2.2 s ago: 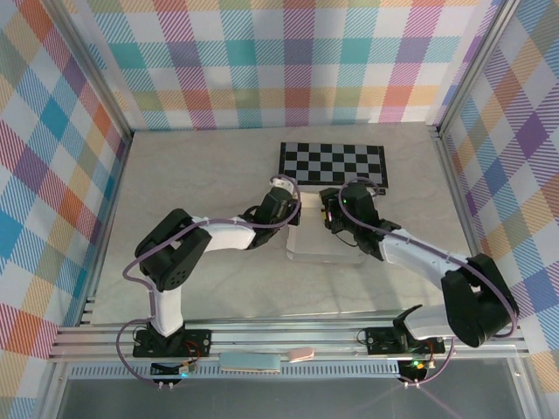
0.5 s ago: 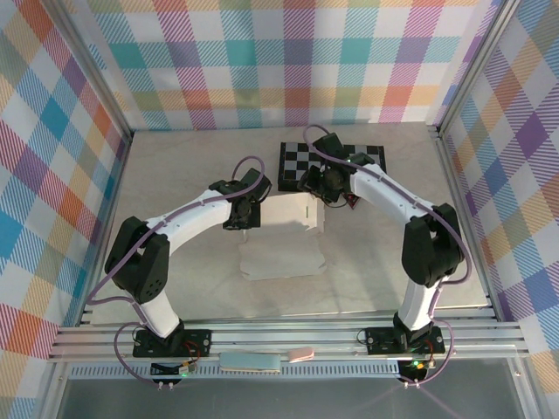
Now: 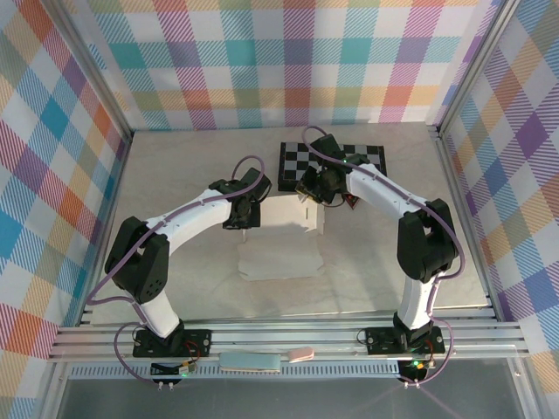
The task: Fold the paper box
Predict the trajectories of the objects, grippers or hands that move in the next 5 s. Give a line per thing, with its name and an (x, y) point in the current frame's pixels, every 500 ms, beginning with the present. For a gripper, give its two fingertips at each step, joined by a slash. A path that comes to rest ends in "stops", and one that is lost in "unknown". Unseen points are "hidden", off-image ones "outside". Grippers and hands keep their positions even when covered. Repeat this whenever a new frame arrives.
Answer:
white paper box: (281, 236) (282, 236) (282, 236) (282, 236) (282, 236) (282, 235) (282, 234) (282, 233) (281, 232) (279, 227) (287, 201)
robot's left gripper: (243, 221)/(243, 221) (243, 221)/(243, 221) (243, 221)/(243, 221) (243, 221)/(243, 221) (243, 221)/(243, 221) (243, 220)/(243, 220) (243, 220)/(243, 220) (243, 220)/(243, 220) (243, 220)/(243, 220) (243, 220)/(243, 220) (245, 187)/(245, 187)
robot's right gripper: (300, 192)/(306, 196) (303, 191)/(313, 199) (311, 224)/(321, 231) (309, 229)/(319, 235) (307, 228)/(316, 233) (311, 230)/(322, 236) (309, 227)/(317, 232) (308, 220)/(314, 225) (304, 220)/(310, 226) (296, 223)/(302, 227) (329, 145)/(335, 150)

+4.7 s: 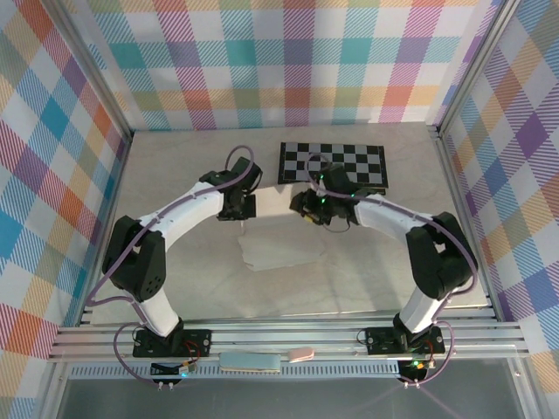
white paper box: (279, 225) (292, 192) (297, 184) (296, 186) (295, 186) (294, 186) (294, 188) (298, 190) (303, 190) stops
robot's left gripper: (240, 213)/(241, 213) (252, 178)/(252, 178) (261, 185)/(262, 185) (262, 186)/(262, 186) (262, 186)/(262, 186) (261, 188)/(261, 188) (257, 192)/(257, 192) (261, 194)/(261, 194) (263, 194)/(263, 194) stops
robot's right gripper: (292, 207)/(302, 214) (354, 140)/(358, 144) (341, 158)/(344, 162) (332, 162)/(335, 165) (325, 168)/(331, 169) (320, 171)/(327, 170) (318, 177)/(321, 176) (324, 176)/(325, 175) stops

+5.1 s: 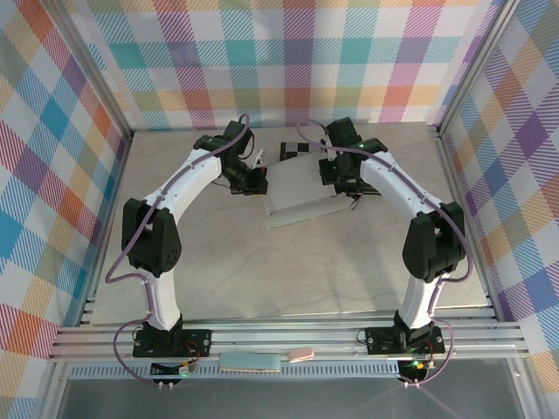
robot's right gripper: (327, 176)/(328, 176) (326, 175)/(330, 174) (324, 173)/(329, 172) (323, 174)/(330, 172) (326, 172)/(330, 171) (335, 172)/(335, 172) (336, 170)/(336, 170) (334, 169)/(334, 169) (331, 176)/(338, 175) (334, 183)/(343, 181) (338, 176)/(344, 176)

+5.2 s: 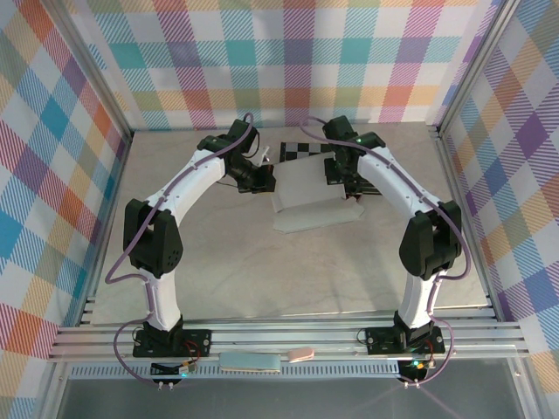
white paper box: (313, 191) (312, 192) (312, 192) (311, 189) (313, 189) (312, 191) (311, 192) (308, 196) (302, 204) (294, 214) (285, 227)
robot's left gripper: (274, 191)/(274, 191) (275, 191)/(275, 191) (273, 192)/(273, 192) (273, 192)/(273, 192) (274, 191)/(274, 191) (276, 190)/(276, 190) (274, 191)/(274, 191) (274, 190)/(274, 190) (262, 223)/(262, 223) (261, 222)/(263, 222) (258, 223)/(258, 223)
robot's right gripper: (341, 177)/(342, 177) (343, 174)/(344, 174) (338, 175)/(339, 175) (327, 171)/(341, 169) (340, 165)/(342, 165) (342, 164)/(343, 163) (334, 173)/(349, 171) (340, 175)/(340, 175) (327, 210)/(328, 210) (325, 213)/(325, 213) (320, 212)/(320, 212)

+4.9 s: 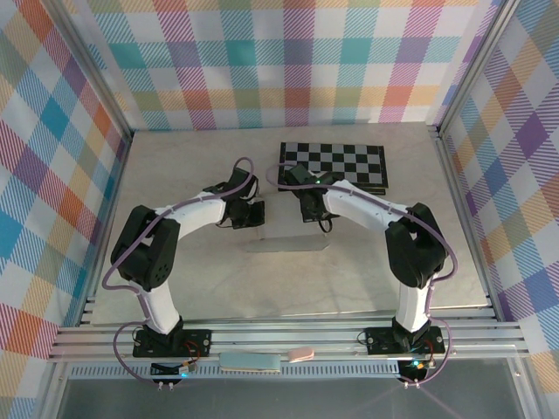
white paper box: (288, 223) (281, 234) (279, 236) stops
robot's left gripper: (260, 222)/(261, 222) (253, 226)/(253, 226) (250, 226)/(254, 226) (250, 225)/(256, 224) (252, 221)/(253, 221) (248, 223)/(249, 223) (239, 225)/(250, 224) (244, 219)/(255, 218) (249, 220)/(251, 220) (248, 220)/(248, 220) (243, 226)/(253, 225)

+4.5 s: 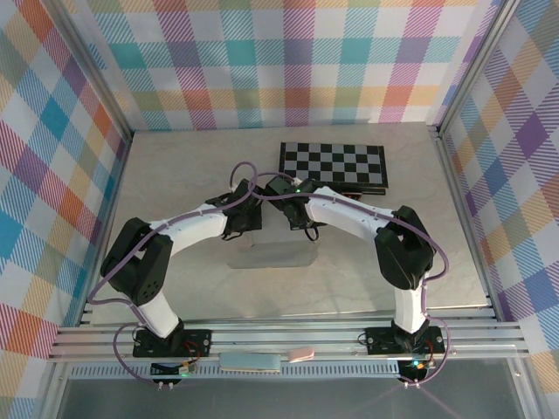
white paper box: (277, 235) (277, 234) (276, 234) (276, 235) (279, 230) (280, 224) (277, 227) (277, 227) (276, 226) (276, 226) (288, 221)
robot's left gripper: (248, 220)/(248, 220) (243, 226)/(253, 225) (249, 226)/(249, 226) (240, 228)/(250, 227) (229, 196)/(243, 190) (231, 187)/(245, 183) (243, 204)/(256, 204) (251, 205)/(255, 205) (255, 205)/(255, 205) (247, 205)/(258, 205) (222, 162)/(236, 157)
robot's right gripper: (314, 217)/(314, 217) (314, 218)/(315, 218) (313, 218)/(313, 218) (312, 219)/(313, 219) (316, 218)/(316, 218) (316, 221)/(316, 221) (314, 226)/(314, 226) (313, 227)/(313, 227) (313, 226)/(313, 226) (313, 227)/(313, 227) (317, 233)/(317, 233)

